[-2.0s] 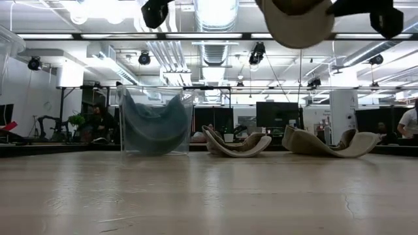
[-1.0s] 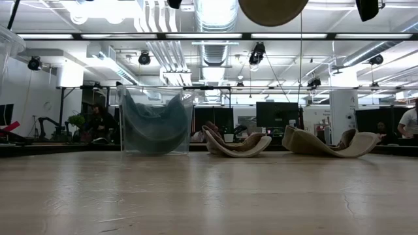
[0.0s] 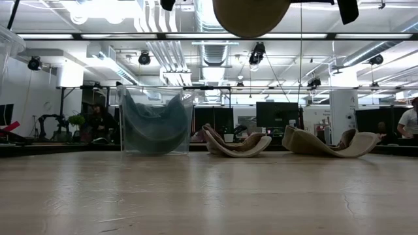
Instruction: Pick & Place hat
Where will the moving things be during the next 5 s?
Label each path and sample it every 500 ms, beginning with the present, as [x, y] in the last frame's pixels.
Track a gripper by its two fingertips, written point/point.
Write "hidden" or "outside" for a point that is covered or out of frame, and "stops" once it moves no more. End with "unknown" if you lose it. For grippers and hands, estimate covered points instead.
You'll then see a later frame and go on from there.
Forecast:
tan baseball cap: [251, 5] [245, 3] [226, 1] [204, 0] [170, 0] [129, 1] [106, 7] [78, 6] [69, 1] hidden hidden
robot's right gripper: outside outside outside/[297, 6] outside/[305, 5] outside/[305, 5] outside/[305, 4] outside outside outside outside outside

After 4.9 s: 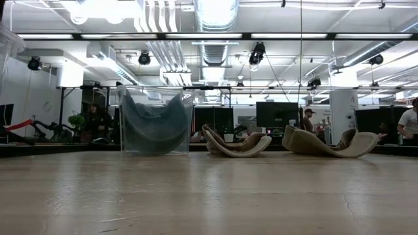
tan baseball cap: [236, 143] [236, 143] [236, 143] [236, 143] [236, 143] [236, 143] [236, 143] [236, 143] [236, 143] [239, 136] [242, 129]
clear plastic bin: [0, 91] [2, 91] [5, 91] [9, 92] stops
robot's right gripper: outside outside outside outside outside outside/[294, 7] [292, 46]/[293, 54] [269, 105]/[279, 111] [259, 130]/[271, 137] [259, 141]/[264, 143] [262, 126]/[262, 126]

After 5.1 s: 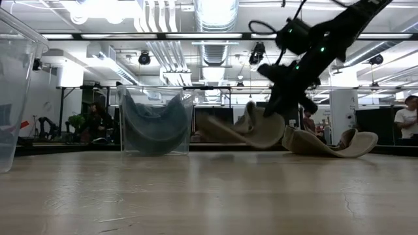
tan baseball cap: [243, 128] [253, 66] [252, 19] [245, 0] [233, 0] [226, 0] [223, 0] [223, 0] [222, 0] [221, 0] hidden
robot's right gripper: [264, 117]/[264, 117] [277, 63]/[277, 63] [272, 10]/[272, 11] outside outside outside outside outside outside outside outside

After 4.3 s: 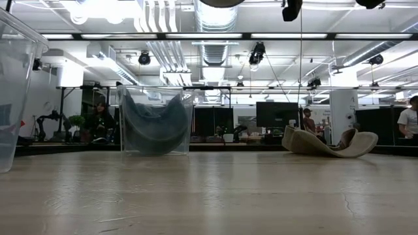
tan baseball cap: [221, 0] hidden hidden hidden [108, 13] [56, 29] [12, 35] [12, 57] [12, 80] [14, 101] [14, 101]
clear plastic bin: [12, 93] [12, 93] [12, 93] [12, 93] [12, 93] [12, 93] [14, 93] [25, 93] [43, 94] stops
robot's right gripper: outside outside outside outside/[264, 4] [242, 17]/[247, 22] [233, 37]/[237, 38] [233, 40]/[238, 40] [234, 43]/[238, 43] [234, 45]/[239, 45] [236, 49]/[240, 48] [264, 41]/[268, 41]

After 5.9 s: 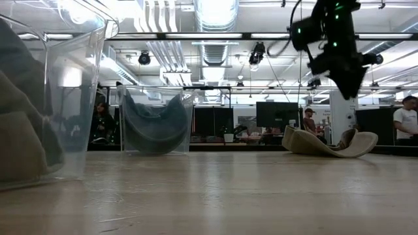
tan baseball cap: [330, 142] [330, 142] [330, 142] [317, 142] [297, 143] [277, 74] [276, 11] [277, 2] hidden hidden hidden
robot's left gripper: outside outside outside outside outside outside outside outside/[147, 4] [161, 34]/[169, 41] outside outside
robot's right gripper: [346, 99]/[352, 97] [366, 114]/[374, 111] [370, 133]/[380, 130] [352, 142]/[360, 140] [333, 135]/[333, 135] [307, 78]/[307, 78] [309, 3]/[309, 3] outside outside outside outside

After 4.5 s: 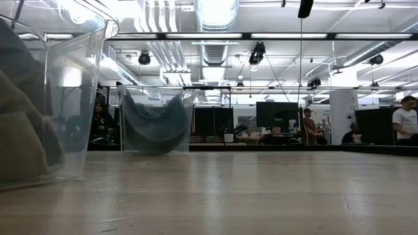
tan baseball cap: [18, 142] [18, 142] [18, 142] [18, 142] [18, 142] [18, 142] [18, 142] [15, 143] [7, 144] [1, 145] hidden
tan baseball cap: [14, 101] [14, 101] [14, 101] [14, 101] [14, 101] [14, 101] [14, 101] [11, 102] [5, 103] [0, 104] hidden
tan baseball cap: hidden hidden hidden hidden [237, 0] [230, 0] hidden [163, 5] [112, 15] [70, 24] [52, 27]
clear plastic bin: [43, 94] [43, 94] [43, 94] [43, 94] [43, 94] [43, 94] [43, 94] [40, 94] [34, 93] [25, 92] [13, 91]
robot's right gripper: outside outside outside outside outside [259, 26]/[262, 33] [263, 44]/[267, 48] [260, 62]/[265, 65] [254, 70]/[259, 72] [245, 78]/[250, 78] [244, 85]/[249, 85]

